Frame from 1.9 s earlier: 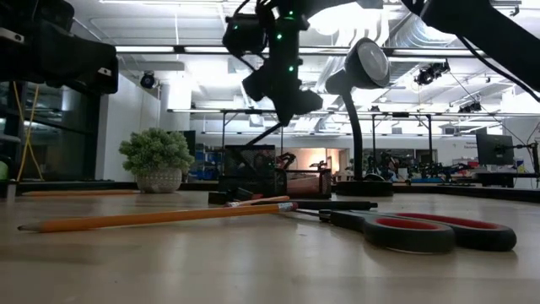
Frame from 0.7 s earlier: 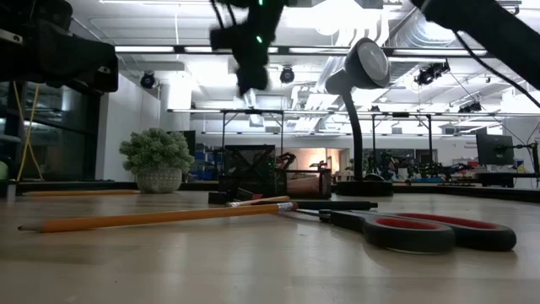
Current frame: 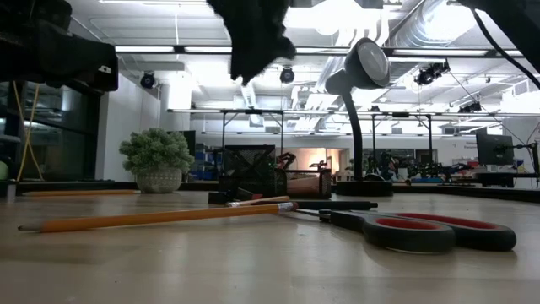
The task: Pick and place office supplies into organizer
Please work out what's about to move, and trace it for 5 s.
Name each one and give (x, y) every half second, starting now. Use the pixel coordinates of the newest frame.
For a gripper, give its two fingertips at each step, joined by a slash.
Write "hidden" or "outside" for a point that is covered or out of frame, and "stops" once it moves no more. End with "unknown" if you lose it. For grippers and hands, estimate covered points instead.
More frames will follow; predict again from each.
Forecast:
robot's left gripper: (111, 50)/(111, 50) (113, 51)/(113, 51) (113, 52)/(113, 52) (129, 68)/(129, 68) (143, 99)/(143, 99) (164, 106)/(164, 106) (157, 120)/(157, 120) stops
robot's right gripper: (235, 81)/(244, 86) (257, 112)/(266, 121) (398, 146)/(393, 146) (445, 127)/(443, 129) (417, 175)/(413, 176) (352, 153)/(348, 152) (346, 148)/(344, 150) (367, 194)/(360, 196) (353, 186)/(342, 188) (353, 191)/(345, 193) (354, 196)/(347, 198)

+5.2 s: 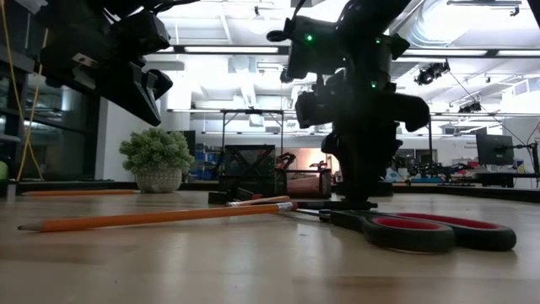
black marker pen: (316, 205) (315, 205) (314, 204) (312, 199) (302, 187) (285, 148) (257, 137) (234, 131) (238, 143) (241, 154) (244, 164)
robot's left gripper: (158, 124)/(158, 124) (160, 125)/(160, 125) (161, 125)/(161, 125) (162, 125)/(162, 125) (162, 126)/(162, 126) (132, 145)/(132, 145) (140, 141)/(140, 141) stops
robot's right gripper: (359, 205)/(351, 205) (361, 211)/(354, 211) (357, 213)/(354, 212) (361, 207)/(358, 207) (348, 188)/(346, 188) (318, 150)/(317, 150) (276, 115)/(277, 116) (252, 147)/(254, 147) (256, 150)/(260, 152) (252, 100)/(254, 103) (285, 67)/(285, 74)

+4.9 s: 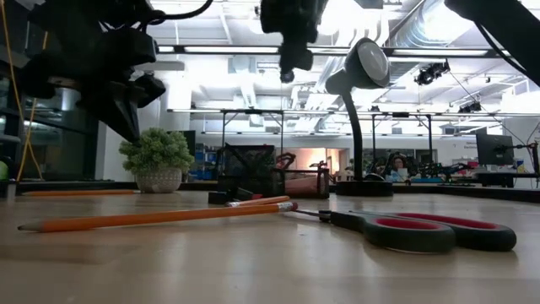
orange pencil with pink eraser: (158, 217) (158, 217) (158, 217) (156, 217) (152, 218) (148, 218) stops
robot's left gripper: (136, 141)/(136, 141) (136, 141)/(136, 141) (111, 158)/(111, 158) (102, 161)/(102, 161) (85, 158)/(84, 157) (89, 157)/(88, 158) (97, 156)/(98, 158) (95, 159)/(97, 158) (79, 172)/(82, 172) (69, 179)/(73, 180) (67, 179)/(72, 181)
robot's right gripper: (282, 67)/(283, 73) (292, 85)/(293, 93) (335, 115)/(334, 120) (352, 202)/(348, 199) (297, 228)/(300, 225) (278, 222)/(281, 219) (273, 215)/(278, 213) (266, 192)/(272, 192) (254, 180)/(260, 180) (252, 179)/(258, 180) (250, 177)/(256, 178)

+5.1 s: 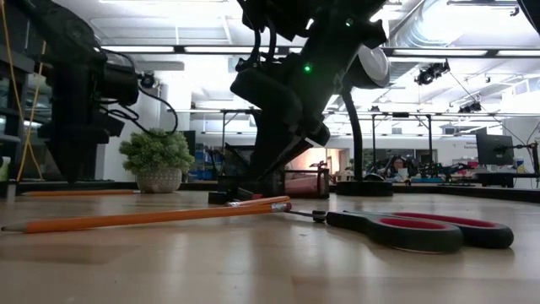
orange pencil: (80, 193) (80, 193) (80, 193) (80, 193) (80, 193) (80, 193) (80, 193) (89, 187) (127, 153) (172, 112) (218, 72)
robot's left gripper: (69, 182)/(72, 183) (72, 189)/(74, 191) (71, 192)/(75, 194) (73, 193)/(77, 194) (73, 198)/(77, 199) (72, 198)/(75, 200) (75, 198)/(75, 198) (87, 189)/(87, 189) (108, 174)/(108, 174) (188, 98)/(189, 98) (219, 75)/(219, 75)
robot's right gripper: (250, 177)/(256, 178) (250, 178)/(256, 178) (247, 176)/(253, 177) (246, 175)/(252, 176) (246, 175)/(252, 176) (245, 175)/(252, 176) (245, 175)/(251, 176) (246, 174)/(252, 175) (258, 175)/(263, 176) (283, 127)/(287, 126) (280, 120)/(284, 120)

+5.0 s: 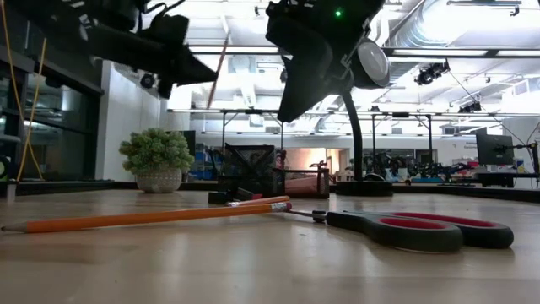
orange pencil: (218, 72) (243, 74) (260, 100) (263, 119) (261, 129) (254, 161) (266, 155) stops
robot's left gripper: (219, 75)/(219, 75) (243, 82)/(243, 82) (266, 96)/(266, 96) (261, 126)/(261, 126) (257, 140)/(257, 140) (255, 138)/(258, 138) (262, 114)/(264, 113) (281, 104)/(281, 101) (253, 107)/(253, 105) (185, 114)/(185, 111) (153, 120)/(150, 116)
robot's right gripper: (280, 120)/(284, 120) (271, 102)/(276, 104) (260, 88)/(266, 91) (260, 88)/(266, 91) (260, 88)/(266, 91) (260, 88)/(266, 92) (279, 95)/(284, 97) (307, 90)/(311, 90) (319, 114)/(322, 112) (311, 132)/(314, 132) (317, 135)/(320, 139)

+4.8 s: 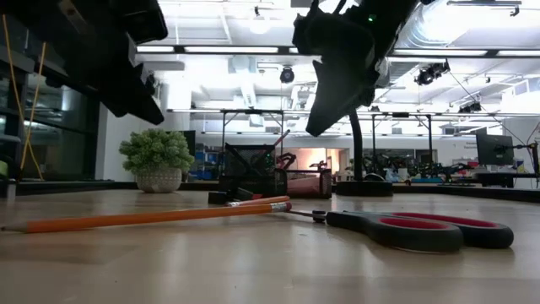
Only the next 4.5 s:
robot's left gripper: (160, 120)/(157, 116) (163, 115)/(159, 110) (230, 133)/(229, 128) (263, 128)/(265, 124) (246, 163)/(248, 157) (246, 164)/(253, 156) (243, 198)/(252, 192) (247, 219)/(258, 216) (241, 228)/(250, 226) (243, 228)/(244, 228)
robot's right gripper: (308, 132)/(311, 134) (356, 132)/(359, 137) (412, 63)/(410, 68) (427, 96)/(424, 102) (405, 82)/(403, 89) (401, 83)/(400, 90) stops

